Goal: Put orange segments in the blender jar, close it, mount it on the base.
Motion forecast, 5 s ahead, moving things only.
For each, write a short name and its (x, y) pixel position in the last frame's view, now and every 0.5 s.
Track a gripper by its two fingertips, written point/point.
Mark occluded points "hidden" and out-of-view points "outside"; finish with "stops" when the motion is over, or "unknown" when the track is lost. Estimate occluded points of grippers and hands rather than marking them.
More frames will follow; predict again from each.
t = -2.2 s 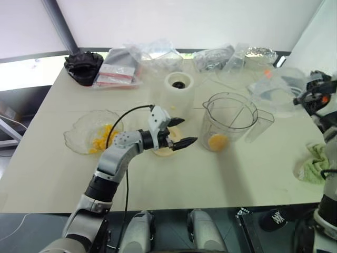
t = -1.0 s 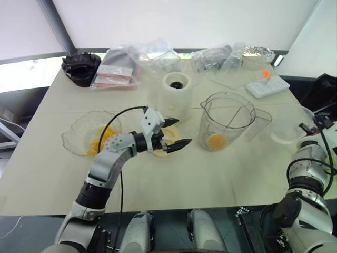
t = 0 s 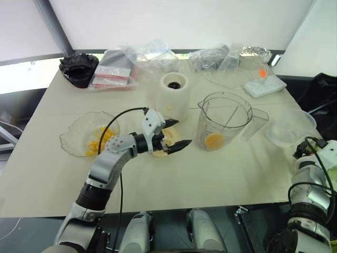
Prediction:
translucent plastic measuring cup: (291, 128) (290, 127) (294, 130) (299, 132) (302, 134) (301, 134) (298, 134) (299, 134) (300, 134) (299, 133) (297, 132)
beige blender lid: (163, 141) (162, 140) (165, 139) (168, 138) (171, 138) (171, 138) (169, 139) (169, 125) (169, 116) (168, 104) (186, 81)
clear blender jar with orange segments: (224, 122) (223, 121) (228, 122) (233, 123) (236, 124) (235, 124) (233, 124) (234, 124) (234, 124) (232, 123) (213, 125)
left gripper: (192, 140)/(179, 121) (187, 141)/(176, 122) (178, 140)/(171, 124) (168, 139)/(167, 125) (167, 138)/(168, 127) (171, 140)/(170, 129) (169, 140)/(169, 133) (170, 128)/(169, 120) (170, 117)/(169, 110) (169, 105)/(168, 97) (185, 83)/(184, 73)
right gripper: (298, 144)/(313, 139) (296, 144)/(320, 142) (268, 147)/(289, 142) (239, 151)/(258, 142) (229, 155)/(248, 146) (232, 157)/(252, 149) (237, 155)/(258, 148) (251, 151)/(274, 149) (252, 136)/(272, 136) (254, 131)/(266, 130) (235, 128)/(244, 127)

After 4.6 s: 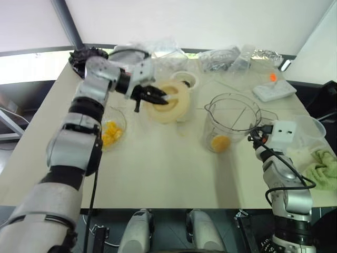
beige blender lid: (168, 102) (190, 76) (210, 96) (201, 123) (200, 126) (201, 125) (203, 125) (203, 125) (203, 123) (201, 119) (199, 117)
clear blender jar with orange segments: (231, 123) (209, 125) (197, 130) (199, 133) (200, 135) (200, 135) (201, 135) (202, 135) (202, 134) (201, 131) (200, 129)
left gripper: (168, 103)/(167, 95) (190, 79)/(189, 67) (210, 99)/(211, 87) (200, 124)/(203, 115) (200, 128)/(204, 121) (202, 127)/(204, 119) (204, 126)/(204, 118) (206, 126)/(204, 118) (209, 124)/(207, 111) (207, 112)/(200, 93) (186, 91)/(174, 75)
right gripper: (254, 130)/(264, 129) (230, 127)/(239, 126) (221, 132)/(229, 131) (222, 137)/(230, 135) (223, 138)/(230, 136) (222, 137)/(230, 136) (223, 138)/(231, 136) (224, 137)/(232, 136) (224, 135)/(232, 134) (224, 132)/(232, 131) (224, 130)/(231, 128)

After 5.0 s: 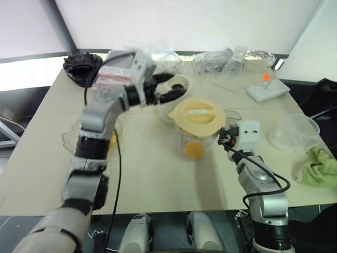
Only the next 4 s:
translucent plastic measuring cup: (294, 132) (295, 132) hidden (291, 128) (291, 128) (290, 128) (287, 126) (288, 126) (290, 128)
beige blender lid: (199, 117) (219, 76) (220, 2) (188, 11) (175, 16) (185, 17) (175, 22) (173, 31) (176, 30)
clear blender jar with orange segments: (200, 129) (216, 94) (217, 35) (189, 42) (176, 46) (185, 47) (176, 51) (174, 59) (177, 58)
left gripper: (186, 91)/(174, 75) (170, 111)/(155, 102) (168, 124)/(153, 115) (164, 125)/(149, 116) (163, 126)/(147, 116) (166, 126)/(151, 116) (166, 128)/(151, 117) (167, 129)/(152, 118) (170, 130)/(154, 119)
right gripper: (224, 130)/(231, 128) (243, 93)/(251, 91) (245, 30)/(253, 28) (215, 38)/(223, 36) (202, 41)/(210, 40) (211, 44)/(219, 42) (202, 47)/(209, 45) (199, 53)/(207, 52) (194, 72)/(215, 67)

